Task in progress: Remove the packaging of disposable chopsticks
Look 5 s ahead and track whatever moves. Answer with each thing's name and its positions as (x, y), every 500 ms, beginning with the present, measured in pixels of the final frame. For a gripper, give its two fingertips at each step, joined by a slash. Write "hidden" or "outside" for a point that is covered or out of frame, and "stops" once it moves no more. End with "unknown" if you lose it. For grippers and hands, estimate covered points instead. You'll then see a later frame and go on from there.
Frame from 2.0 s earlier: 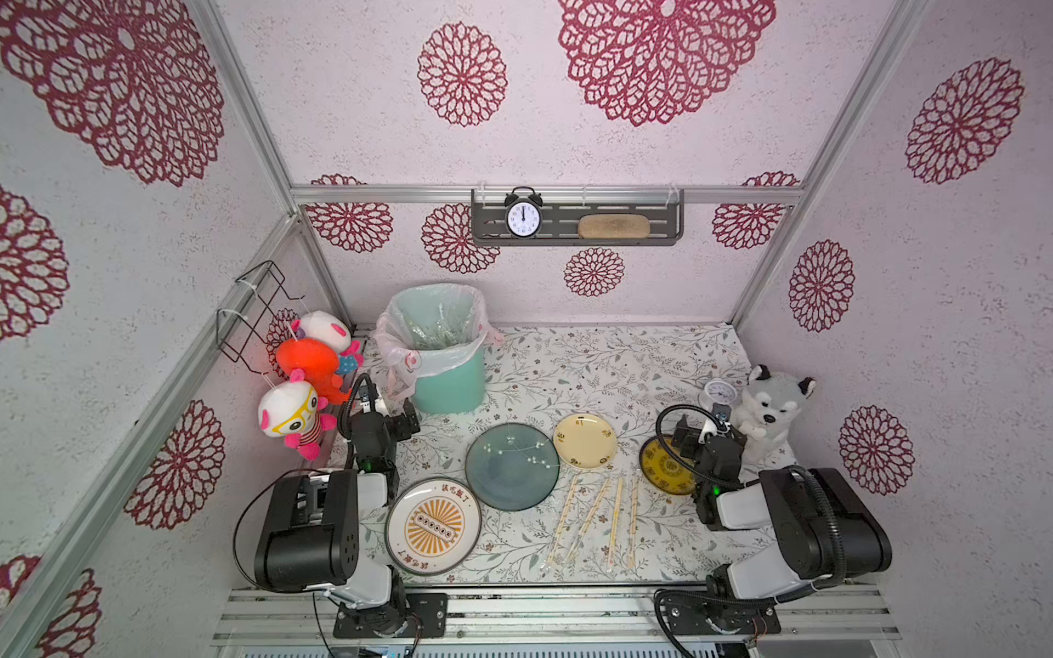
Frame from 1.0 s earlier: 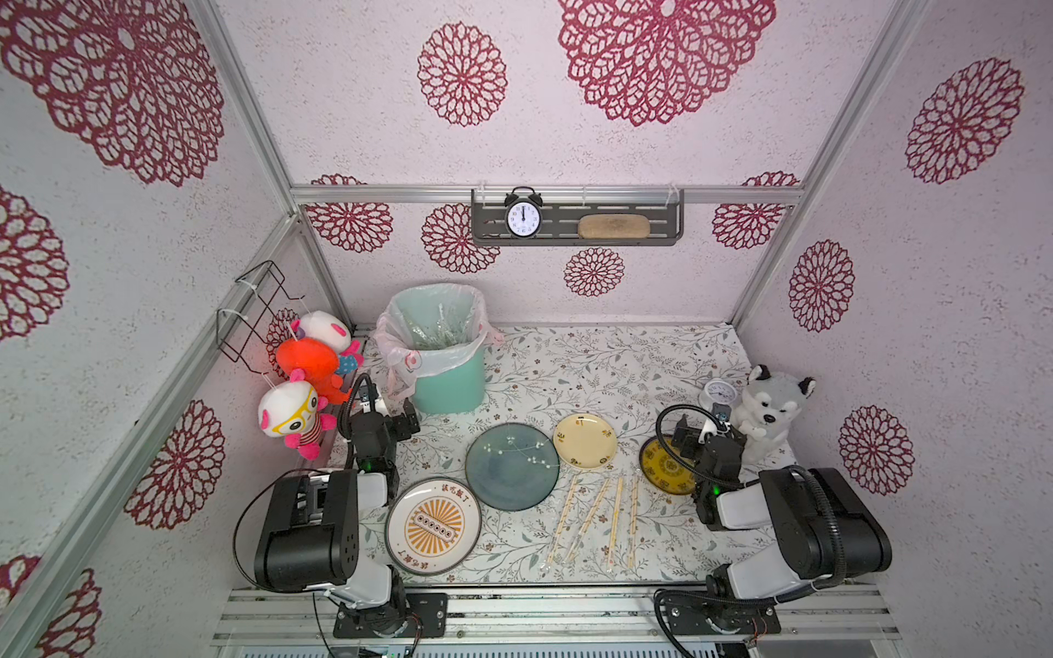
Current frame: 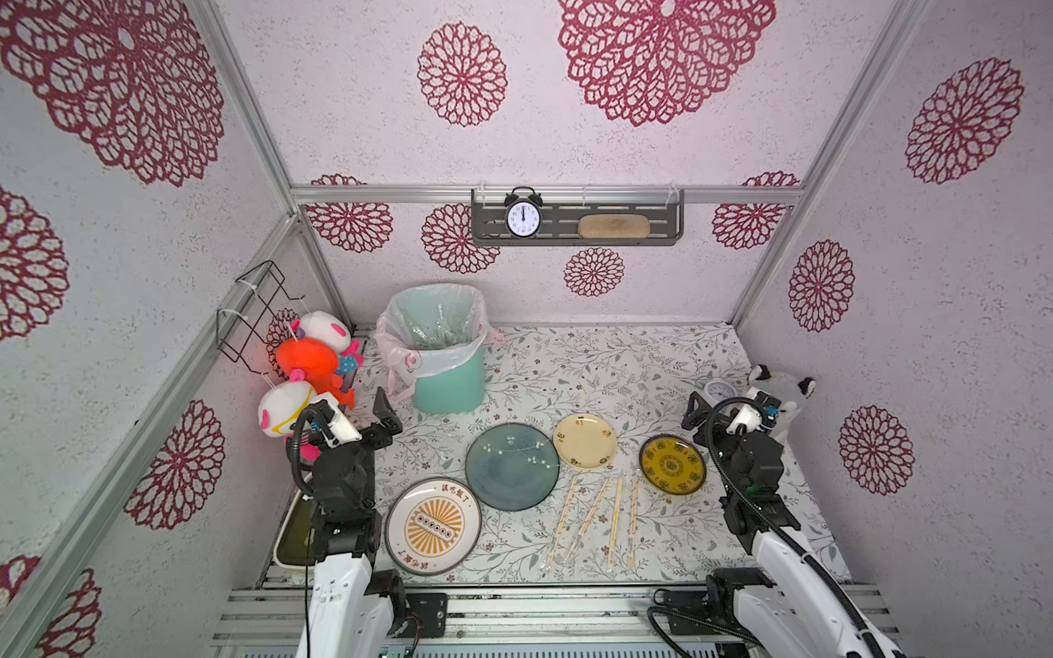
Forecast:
wooden chopstick pair: (633, 521) (633, 521) (633, 521) (633, 521) (633, 521) (633, 517) (633, 510) (632, 503) (625, 508) (615, 517) (612, 518)
clear plastic chopstick wrapper: (633, 521) (633, 521) (633, 521) (633, 521) (633, 521) (633, 517) (633, 508) (632, 500) (625, 506) (615, 517) (612, 518)
robot's left gripper: (337, 407)/(382, 390) (413, 404)/(438, 400) (491, 437)/(524, 444) (510, 448)/(545, 459) (522, 449)/(556, 462) (523, 447)/(557, 460) (528, 447)/(562, 460) (579, 445)/(605, 458) (617, 440)/(634, 453) (610, 456)/(625, 464) (611, 506)/(613, 507)
robot's right gripper: (693, 394)/(730, 409) (649, 447)/(680, 457) (626, 501)/(657, 504) (632, 509)/(645, 510) (627, 504)/(634, 504) (629, 495)/(630, 495) (630, 481)/(630, 481) (631, 482)/(632, 482) (625, 476)/(626, 476) (635, 488)/(640, 488) (624, 502)/(639, 506)

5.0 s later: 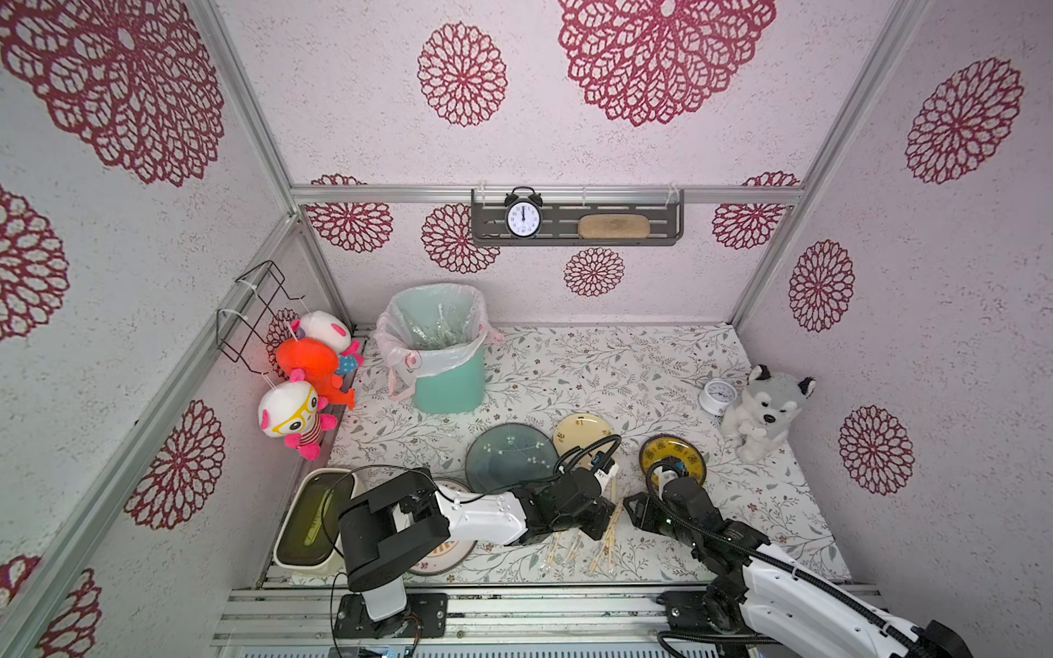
wooden chopstick pair: (612, 518) (612, 521) (612, 522) (618, 526) (626, 522) (623, 504) (619, 497) (617, 498) (612, 485) (603, 478) (601, 476)
clear plastic chopstick wrapper: (612, 518) (612, 521) (612, 522) (618, 526) (626, 521) (623, 502) (619, 497) (617, 498) (612, 485) (603, 478) (601, 476)
robot's left gripper: (611, 506)/(613, 507) (609, 514)/(610, 515) (610, 512)/(611, 513) (614, 508)/(615, 508) (606, 502)/(607, 503) (593, 431)/(614, 448) (595, 437)/(611, 455) (610, 446)/(611, 447) (605, 436)/(606, 437) (599, 429)/(600, 430) (590, 422)/(608, 446)
robot's right gripper: (624, 502)/(639, 506) (618, 493)/(632, 498) (621, 493)/(630, 496) (626, 494)/(628, 495) (629, 489)/(630, 489) (618, 455)/(618, 455) (606, 457)/(606, 457) (603, 460)/(603, 459) (598, 478)/(605, 468) (599, 492)/(600, 490) (597, 492)/(598, 491)

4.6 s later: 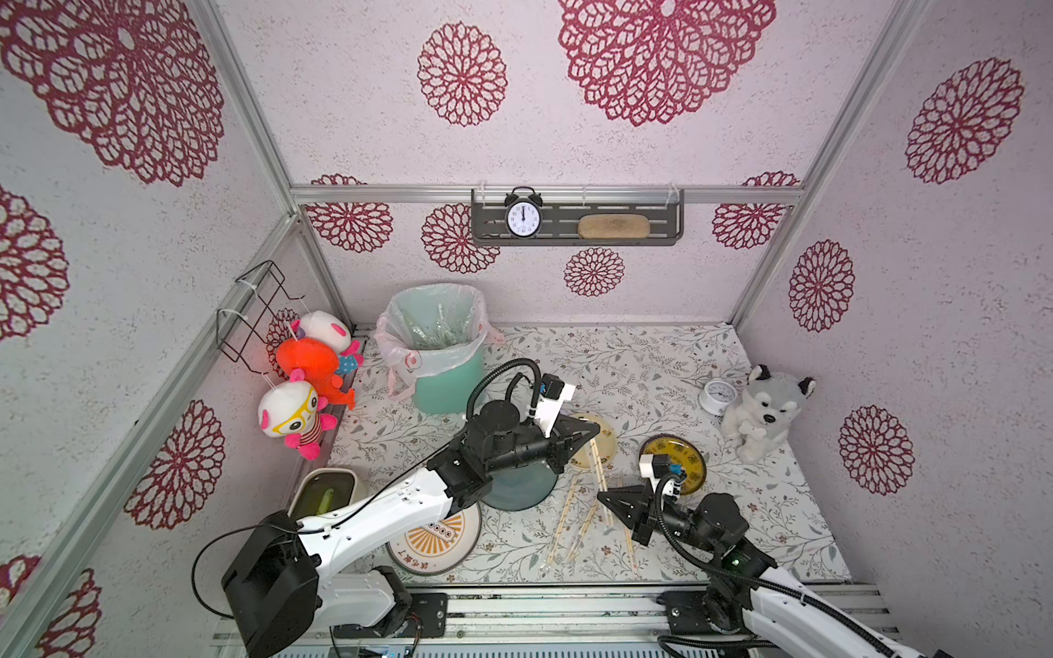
robot's left gripper: (597, 428)/(598, 429) (586, 426)/(604, 450) (607, 434)/(612, 446) (615, 446)/(616, 448) (610, 444)/(611, 446) (599, 434)/(609, 454) (595, 431)/(598, 441) (603, 438)/(604, 440) (608, 450)/(609, 453) (601, 457)/(601, 459) (599, 461)/(600, 464)
robot's right gripper: (598, 494)/(598, 493) (598, 492)/(598, 490) (596, 496)/(596, 495) (593, 505)/(597, 489) (590, 503)/(592, 496) (588, 504)/(588, 502) (588, 504)/(588, 502) (589, 503)/(589, 502) (591, 510)/(591, 509) (588, 514)/(588, 513) (583, 506)/(583, 505)

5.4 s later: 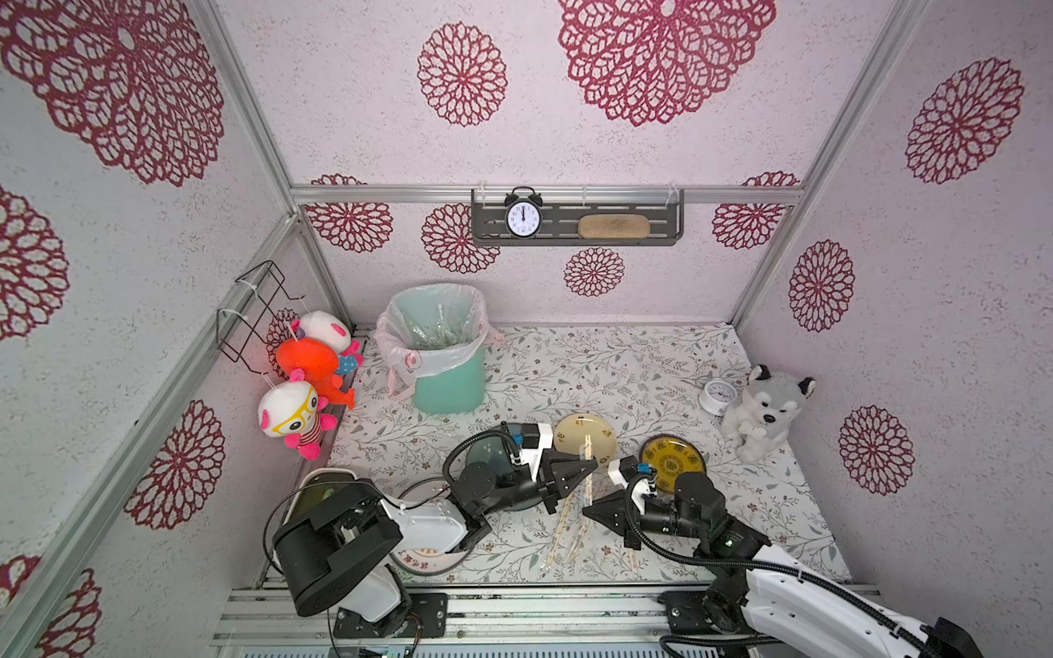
wooden chopstick pair: (587, 479) (589, 459) (607, 464) (616, 465) (612, 464) (605, 468) (603, 462) stops
robot's left gripper: (596, 466)/(597, 470) (589, 477)/(595, 493) (594, 440)/(608, 480) (612, 438)/(623, 468) (624, 452)/(625, 455) (613, 462)/(615, 467) (603, 475)/(608, 489) (602, 430)/(613, 457) (618, 444)/(620, 449) (611, 461)/(613, 468) (607, 474)/(608, 477)
robot's right gripper: (583, 508)/(583, 507) (581, 491)/(581, 490) (591, 486)/(591, 484) stops

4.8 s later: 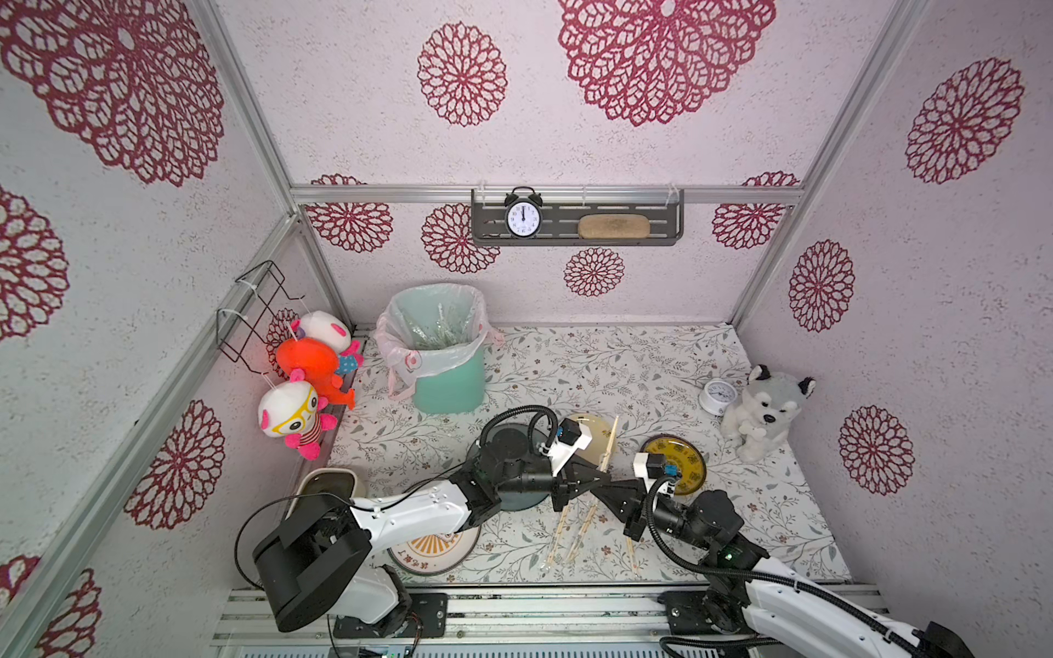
robot's left gripper: (608, 476)/(609, 478) (605, 471)/(606, 473) (595, 482)/(595, 485) (592, 496)/(592, 498) (590, 499)/(591, 501) (588, 494)/(590, 507) (578, 502)/(581, 517) (581, 506)/(582, 509) (575, 510)/(576, 513) (575, 495)/(577, 506) (574, 502)/(575, 503)
robot's right gripper: (591, 488)/(591, 487) (589, 488)/(591, 483) (591, 483)/(606, 442) (586, 466)/(591, 449) (588, 463)/(589, 458) (591, 463)/(591, 462) (594, 458)/(594, 457) (599, 450)/(599, 449) (603, 444)/(604, 443) stops

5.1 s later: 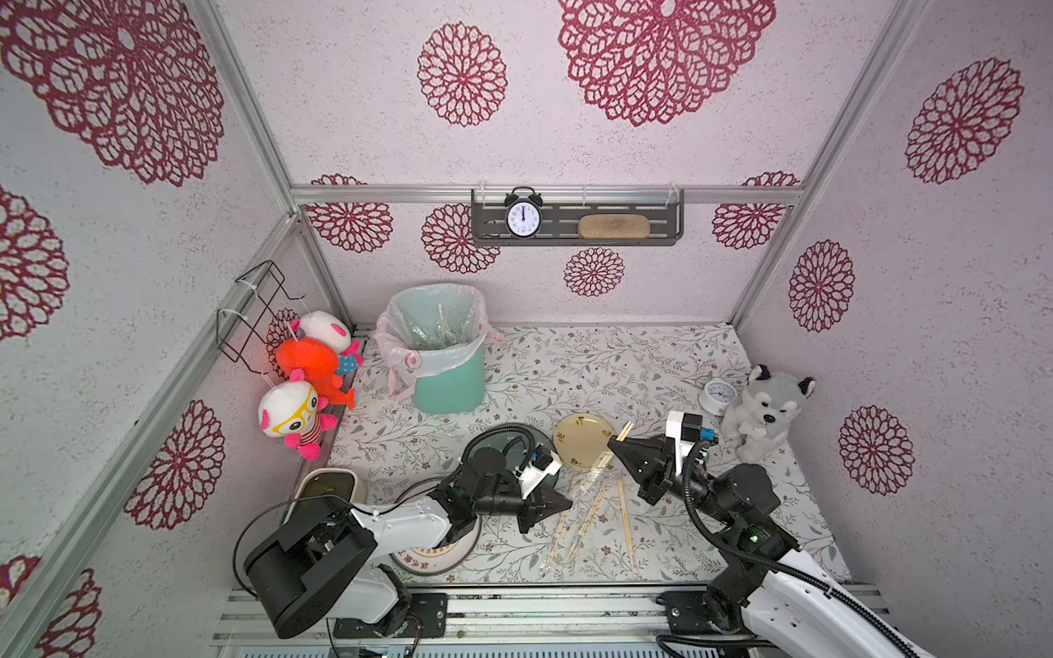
wooden chopstick pair: (605, 457) (614, 449) (655, 405) (666, 428) (679, 464) (679, 477) (674, 473) stops
clear plastic chopstick wrapper: (581, 492) (571, 502) (566, 479) (548, 421) (541, 426) (540, 429) (541, 431) (541, 431) (541, 431) (507, 336) hidden
robot's left gripper: (570, 504)/(570, 505) (557, 524)/(557, 525) (556, 506)/(557, 507) (547, 450)/(547, 451) (537, 457)/(538, 457) (538, 462)/(538, 463) (538, 463)/(539, 464) (538, 463)/(538, 463) (538, 462)/(538, 463) (502, 388)/(503, 388) (430, 340)/(431, 340)
robot's right gripper: (610, 440)/(610, 440) (619, 431)/(619, 430) (658, 385)/(659, 384) (669, 401)/(670, 402) (682, 447)/(683, 447) (674, 449)/(675, 449) (670, 449)/(671, 449) (667, 452)/(674, 452) (665, 453)/(674, 453) (666, 416)/(686, 418) (639, 399)/(660, 400)

